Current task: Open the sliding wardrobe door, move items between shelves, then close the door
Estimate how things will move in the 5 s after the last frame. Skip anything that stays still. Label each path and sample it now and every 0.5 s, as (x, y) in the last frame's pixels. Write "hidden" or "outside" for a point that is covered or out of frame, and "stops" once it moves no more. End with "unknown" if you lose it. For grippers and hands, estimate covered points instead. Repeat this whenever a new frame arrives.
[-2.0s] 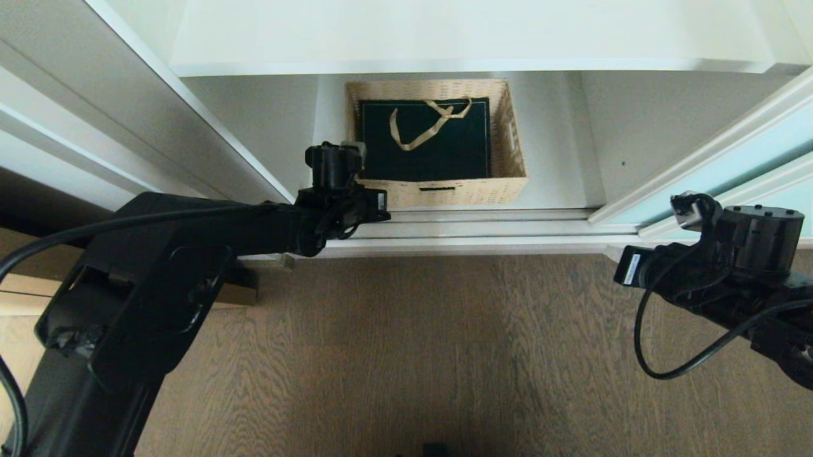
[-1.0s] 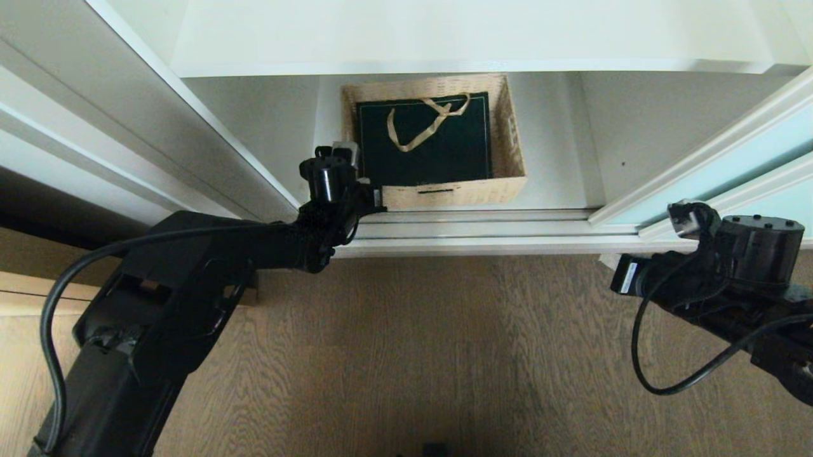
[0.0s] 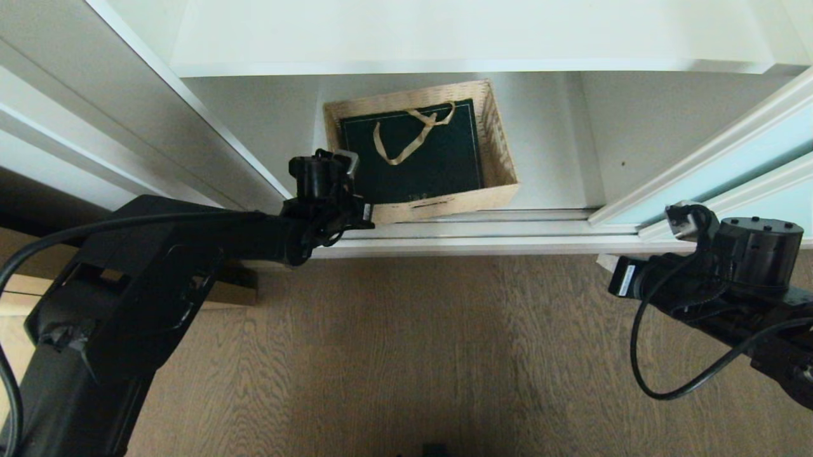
beige woven basket with green gift bag: (420, 151) (416, 161) (414, 164) (414, 164) (414, 164) (414, 164) (414, 164) (412, 165) (413, 169) (419, 177) (426, 185)
robot's left gripper: (348, 204) (339, 192) (338, 164) (331, 186) (315, 189) (317, 196) (324, 208) (326, 211) (330, 218) stops
robot's right gripper: (615, 266) (615, 267) (615, 269) (618, 270) (621, 273) (620, 277) (621, 280) (615, 285) (615, 286) (610, 289) (592, 270)

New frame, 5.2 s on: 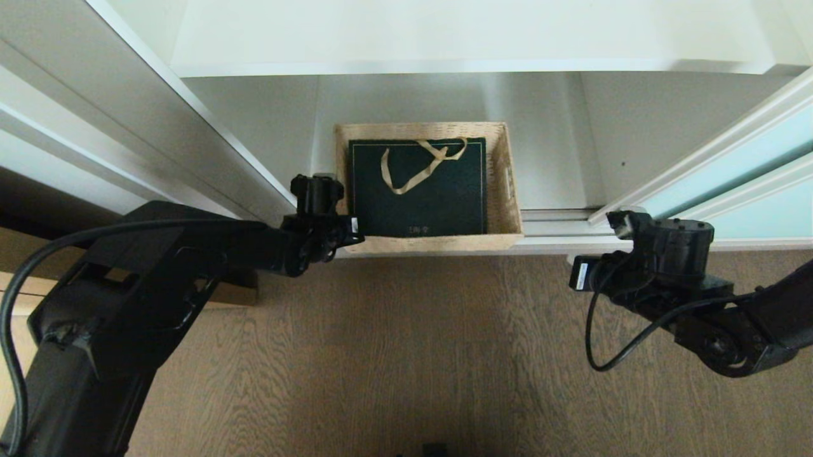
beige woven basket with green gift bag: (428, 188) (433, 190) (439, 192) (441, 194) (445, 200) (447, 203) stops
robot's left gripper: (334, 225) (339, 231) (345, 234) stops
robot's right gripper: (582, 263) (563, 255) (559, 241) (547, 241) (539, 234) (548, 230) (546, 227) stops

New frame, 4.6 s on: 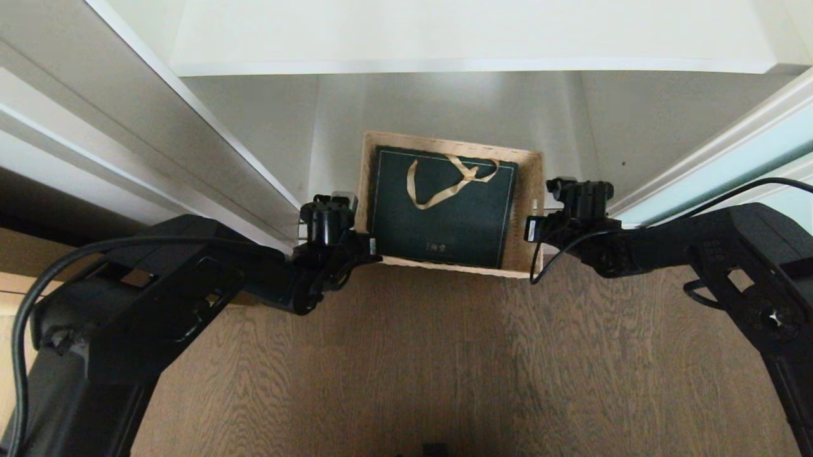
beige woven basket with green gift bag: (451, 204) (454, 206) (457, 207) (462, 209) (468, 211) (480, 219) (486, 229) (483, 235) (484, 237) stops
robot's left gripper: (352, 236) (350, 234) (351, 227) (354, 220) (338, 224) (346, 226) (361, 246) (357, 245) (351, 249) stops
robot's right gripper: (545, 224) (548, 224) (554, 219) (567, 226) (580, 233) (589, 248) (587, 262) (586, 264) (593, 263) (600, 263) (604, 266)

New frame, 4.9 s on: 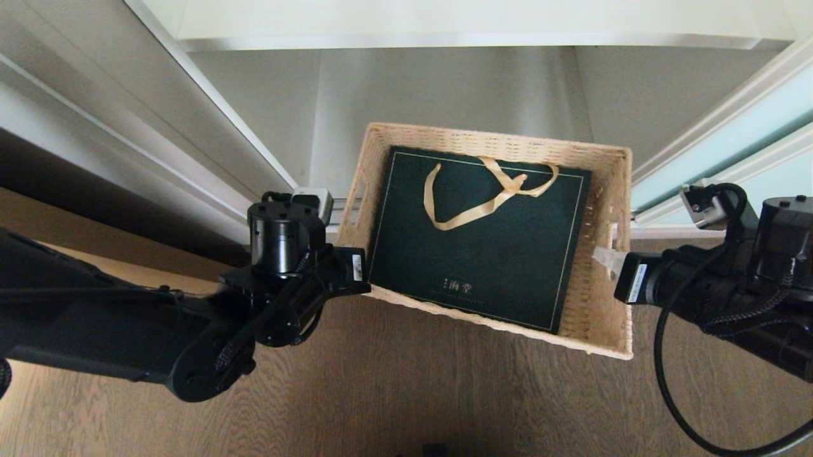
beige woven basket with green gift bag: (488, 239) (489, 245) (489, 255) (488, 270) (491, 289) (495, 306) (494, 316) stops
robot's left gripper: (347, 251) (345, 252) (342, 270) (342, 275) (336, 281) (337, 307) (333, 321) (337, 316) stops
robot's right gripper: (603, 264) (604, 270) (612, 278) (608, 301) (618, 331) (632, 355) (636, 373) stops

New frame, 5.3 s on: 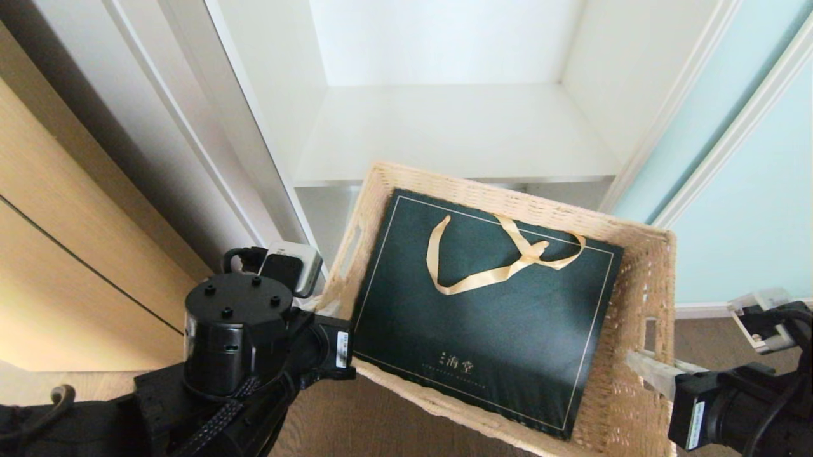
beige woven basket with green gift bag: (499, 316) (498, 307) (497, 298) (495, 287) (490, 260) (484, 247) (484, 245) (482, 241) (475, 234) (461, 196) (455, 183)
robot's left gripper: (339, 312) (339, 311) (335, 303) (331, 295) (334, 280) (329, 269) (327, 268) (325, 264) (323, 240) (314, 197) (319, 195)
robot's right gripper: (636, 372) (636, 372) (637, 362) (627, 317) (613, 263) (604, 244) (605, 241) (603, 240) (598, 231) (588, 193) (570, 170)

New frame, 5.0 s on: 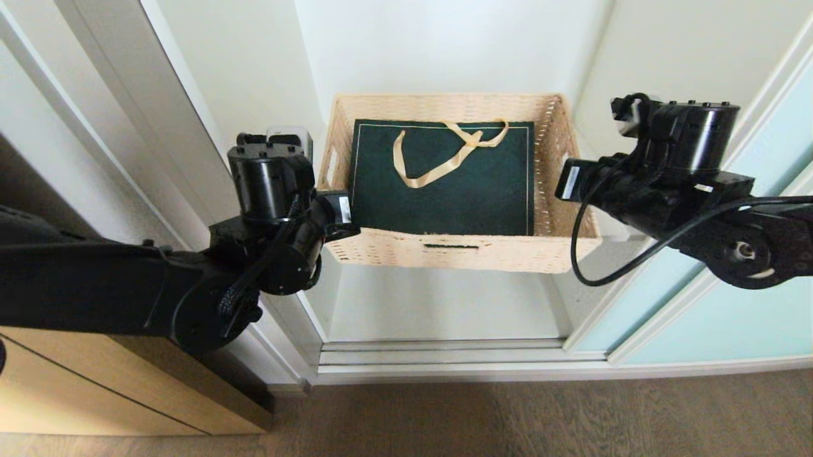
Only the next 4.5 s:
robot's left gripper: (319, 195) (320, 184) (323, 184) (320, 173) (313, 155) (313, 140) (352, 193) (362, 240) (363, 231) (366, 229)
robot's right gripper: (570, 170) (561, 164) (560, 158) (558, 156) (557, 154) (554, 153) (556, 153) (558, 150) (560, 146) (567, 136)

